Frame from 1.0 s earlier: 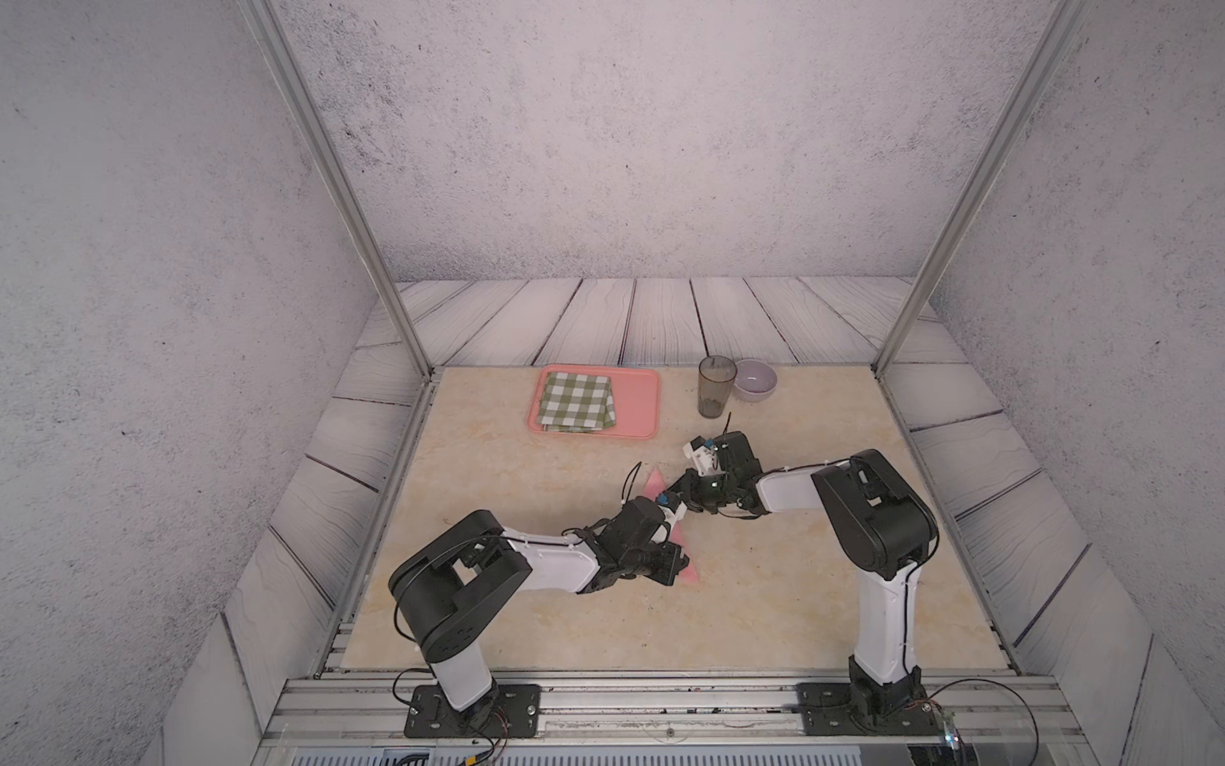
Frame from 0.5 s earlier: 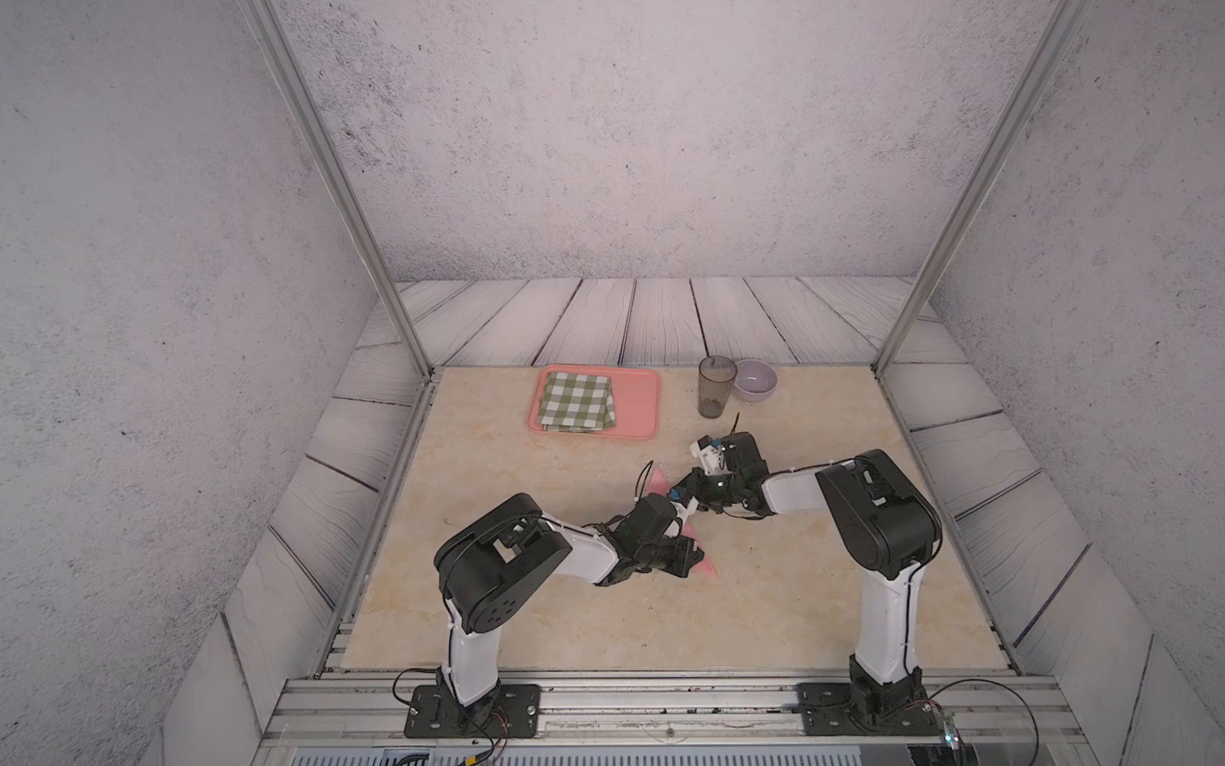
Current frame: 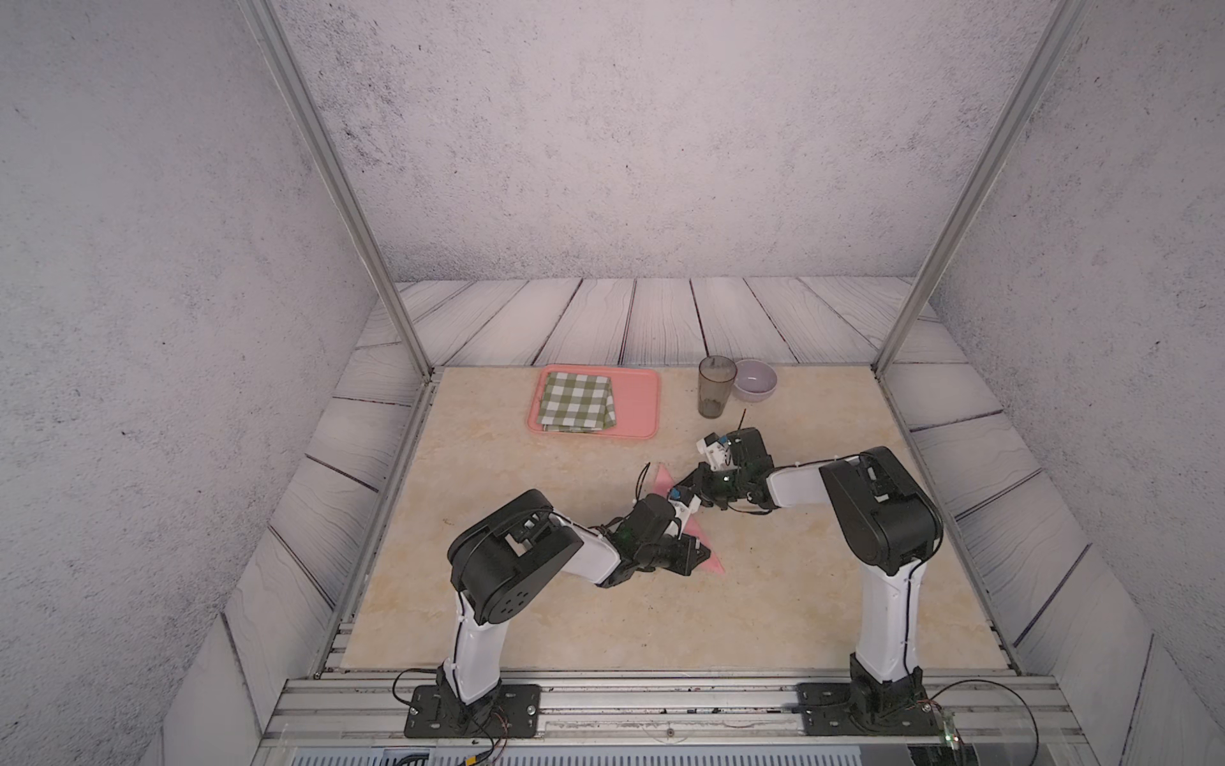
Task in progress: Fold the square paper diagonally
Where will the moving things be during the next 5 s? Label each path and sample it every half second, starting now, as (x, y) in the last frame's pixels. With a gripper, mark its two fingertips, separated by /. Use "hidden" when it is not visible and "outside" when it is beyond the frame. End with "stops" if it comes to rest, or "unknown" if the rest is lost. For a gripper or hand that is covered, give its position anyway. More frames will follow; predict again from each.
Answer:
pink square paper: (670, 527) (672, 530) (672, 535) (672, 536) (677, 534) (681, 532) (693, 532) (705, 529) stops
robot's left gripper: (707, 555)/(708, 555) (708, 570)/(709, 570) (692, 572)/(700, 576) (630, 506)/(661, 515) (601, 532)/(629, 528) (581, 518)/(611, 510) (541, 510)/(582, 501) (466, 487)/(518, 473) (440, 497)/(490, 485) (447, 486)/(495, 475) (455, 472)/(502, 464)
robot's right gripper: (674, 490)/(676, 491) (679, 476)/(681, 478) (695, 478)/(703, 483) (716, 497)/(741, 499) (693, 492)/(721, 489) (684, 518)/(707, 520) (690, 514)/(717, 517) (760, 452)/(809, 459) (821, 478)/(873, 487) (815, 466)/(865, 475) (810, 464)/(859, 471)

